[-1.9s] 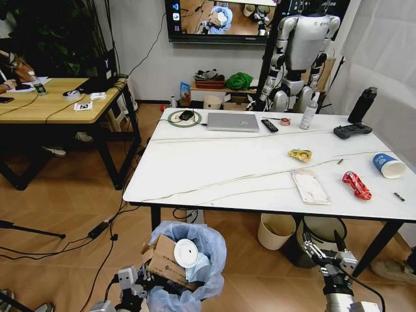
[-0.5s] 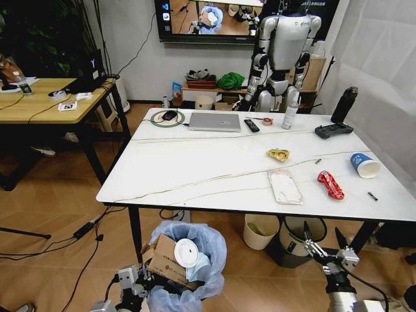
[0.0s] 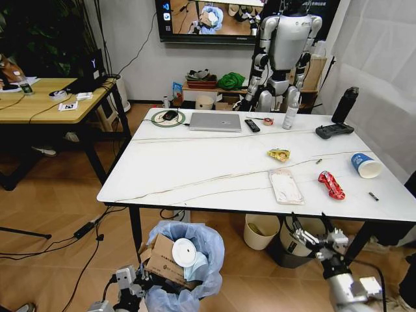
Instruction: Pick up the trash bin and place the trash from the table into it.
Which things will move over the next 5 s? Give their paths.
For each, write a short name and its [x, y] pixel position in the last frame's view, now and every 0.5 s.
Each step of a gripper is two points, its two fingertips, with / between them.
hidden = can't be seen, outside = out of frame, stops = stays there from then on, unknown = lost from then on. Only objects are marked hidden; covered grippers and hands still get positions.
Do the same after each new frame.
flat white plastic package: [286, 187] [287, 187] [287, 187] [287, 187] [286, 187] [285, 187] [282, 186] [276, 183] [264, 173] [230, 196] [190, 227]
robot's left gripper: [150, 257]/[150, 257] [142, 257]/[143, 257] [143, 258]/[143, 258] [143, 257]/[144, 257] [143, 256]/[143, 256] [142, 255]/[142, 255] [141, 254]/[141, 254] [146, 254]/[146, 254] [153, 254]/[153, 254] stops
robot's right gripper: [321, 215]/[296, 216] [316, 183]/[289, 189] [300, 188]/[277, 196] [298, 187]/[275, 196] [299, 186]/[277, 195] [293, 189]/[282, 194] [286, 196]/[286, 196] [289, 188]/[289, 188] [285, 181]/[285, 181] [247, 204]/[247, 204] [210, 243]/[210, 243]

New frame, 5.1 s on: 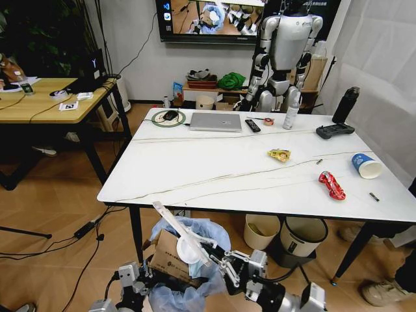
trash bin with blue liner: [188, 266] [188, 264] [187, 263] [187, 262] [187, 263] [186, 263] [185, 263] [183, 262] [179, 261] stops
flat white plastic package: [182, 233] [179, 238] [184, 241] [180, 252] [181, 253] [180, 254] [180, 255] [176, 253] [173, 252] stops
robot's left gripper: [153, 253]/[153, 253] [152, 252]/[152, 252] [150, 250]/[150, 250] [151, 249]/[151, 249] [150, 250]/[151, 250] [151, 253]/[152, 253] [152, 252]/[152, 252] [146, 249]/[146, 248] [143, 249]/[144, 249] [139, 248]/[139, 248] [140, 247]/[140, 247]
robot's right gripper: [205, 245]/[205, 245] [200, 248]/[200, 248] [205, 250]/[205, 250] [204, 255]/[200, 261] [213, 245]/[197, 266] [238, 207]/[216, 225] [275, 163]/[251, 169] [282, 156]/[261, 159] [289, 149]/[269, 153] [294, 156]/[276, 157] [294, 157]/[275, 158]

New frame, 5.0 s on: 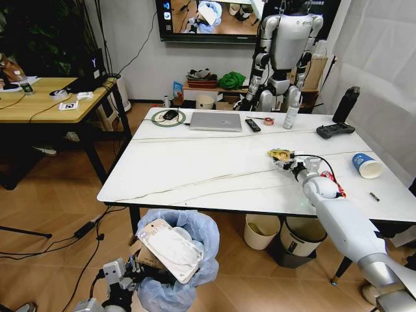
trash bin with blue liner: [177, 260] [177, 260] [177, 259] [178, 260] [180, 261] [185, 262] [188, 263] stops
flat white plastic package: [170, 251] [170, 250] [170, 250] [171, 250] [174, 252] [180, 254] [183, 255] stops
yellow snack wrapper: [280, 155] [280, 155] [280, 154] [280, 149] [268, 147] [243, 165] [224, 191] [207, 204] [191, 218] [183, 227] [187, 228]
robot's left gripper: [140, 247]/[140, 247] [140, 247]/[140, 247] [140, 246]/[140, 246] [140, 247]/[140, 247] [143, 248]/[144, 248] [148, 249]/[148, 249] [153, 250]/[153, 250] [155, 251]/[155, 251] [155, 251]/[156, 251] [155, 250]/[155, 250] [153, 248]/[153, 248]
robot's right gripper: [294, 157]/[275, 158] [292, 157]/[275, 158] [288, 157]/[280, 158] [285, 157]/[284, 157] [273, 152]/[273, 152] [246, 170]/[246, 170] [226, 211]/[226, 211] [189, 245]/[189, 245] [184, 231]/[184, 231] [187, 228]/[184, 231] [197, 230]/[186, 238]

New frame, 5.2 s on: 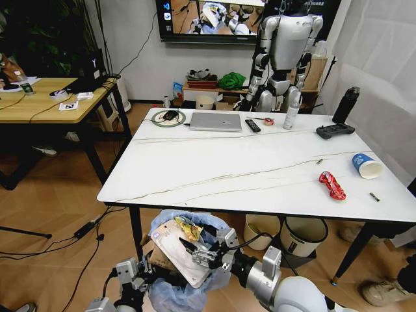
trash bin with blue liner: [188, 262] [189, 263] [192, 264] [192, 270] stops
flat white plastic package: [183, 253] [184, 254] [187, 257] [187, 267] stops
yellow snack wrapper: [189, 229] [194, 230] [196, 233] [198, 243] stops
small dark battery: [374, 197] [374, 197] [374, 197] [374, 197] [374, 197] [369, 197] [359, 197] [353, 198] [345, 198] [338, 198] [331, 198]
robot's left gripper: [152, 248]/[153, 248] [153, 248]/[153, 248] [156, 249]/[156, 249] [157, 256]/[158, 256] [158, 260]/[159, 260] stops
robot's right gripper: [199, 227]/[184, 240] [228, 202]/[206, 215] [278, 201]/[253, 211] [296, 221]/[268, 226] [296, 238]/[268, 243] [296, 235]/[269, 239] [293, 235]/[267, 240] stops

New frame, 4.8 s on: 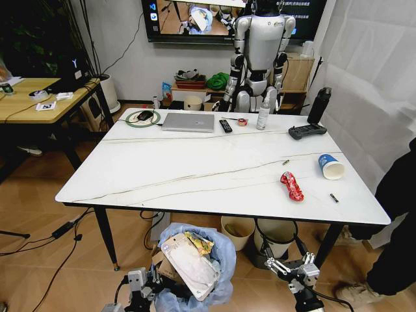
trash bin with blue liner: [195, 270] [195, 270] [196, 270] [197, 271] [195, 273] [185, 272] [181, 270] [181, 270] [181, 270] [183, 270] [185, 269]
flat white plastic package: [190, 267] [190, 267] [191, 267] [192, 268] [191, 270] [182, 268] [177, 265] [177, 265] [177, 264] [179, 264] [182, 264]
yellow snack wrapper: [200, 243] [200, 243] [201, 244] [202, 245] [200, 246] [191, 246] [186, 243] [186, 242] [186, 242] [188, 242] [189, 242]
small dark battery: [334, 198] [326, 198] [319, 198] [313, 198] [312, 198] [312, 198] [312, 198] [312, 198] [313, 198] [307, 196] [285, 188]
robot's left gripper: [160, 258]/[160, 258] [161, 258]/[161, 258] [162, 258]/[162, 258] [162, 259]/[162, 259] [163, 261]/[163, 261] [150, 263]/[151, 263] [146, 260]/[146, 260] [147, 261]/[147, 261] [146, 260]/[146, 260] [148, 259]/[148, 259] [151, 259]/[151, 259]
robot's right gripper: [293, 236]/[267, 240] [292, 236]/[266, 240] [292, 236]/[267, 240] [297, 236]/[271, 238] [315, 208]/[289, 208] [324, 188]/[300, 189] [324, 194]/[302, 195] [323, 198]/[302, 200] [317, 199]/[307, 200] [313, 202]/[313, 202] [292, 183]/[292, 183]

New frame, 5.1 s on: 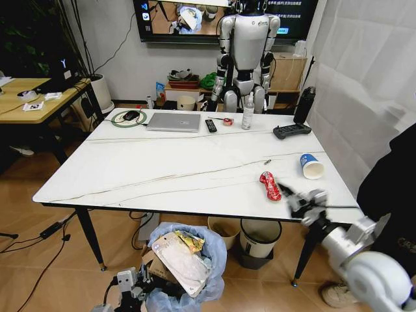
small dark battery: [280, 186] [236, 212] [210, 228] hidden hidden hidden hidden hidden hidden hidden hidden
robot's right gripper: [282, 185]/[281, 185] [227, 224]/[227, 224] [205, 235]/[205, 235] [205, 231]/[201, 234] [215, 226]/[199, 239] [260, 173]/[240, 178] [280, 163]/[258, 165] [281, 158]/[261, 159] [281, 157]/[261, 157] [280, 159]/[260, 159] [275, 160]/[257, 161]

